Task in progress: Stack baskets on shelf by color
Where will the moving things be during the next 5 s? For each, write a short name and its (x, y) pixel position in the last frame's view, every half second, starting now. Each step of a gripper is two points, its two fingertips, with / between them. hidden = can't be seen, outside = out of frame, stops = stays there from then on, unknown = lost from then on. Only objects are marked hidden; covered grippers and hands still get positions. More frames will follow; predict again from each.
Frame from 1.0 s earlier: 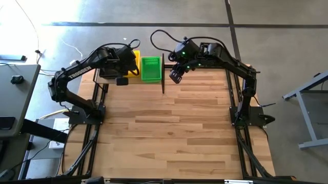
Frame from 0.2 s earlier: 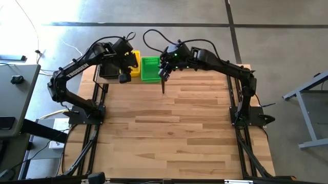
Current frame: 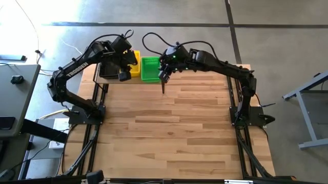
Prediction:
robot's left gripper: (131, 65)/(131, 69) (132, 67)/(133, 70) (130, 71)/(130, 74) (132, 74)/(132, 78) (132, 69)/(133, 73) (130, 74)/(131, 78) (124, 85)/(125, 88) (124, 93)/(125, 97) (128, 96)/(128, 100) (131, 99)/(131, 102) (130, 97)/(131, 100)
robot's right gripper: (159, 69)/(160, 66) (158, 68)/(160, 65) (158, 67)/(160, 64) (158, 67)/(160, 64) (158, 67)/(160, 64) (165, 70)/(167, 67) (175, 68)/(177, 65) (179, 70)/(181, 67) (195, 70)/(197, 68) (209, 80)/(211, 78) (213, 88)/(214, 86)

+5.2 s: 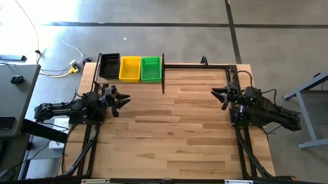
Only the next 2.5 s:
robot's right gripper: (211, 92)/(212, 89) (206, 97)/(207, 94) stops

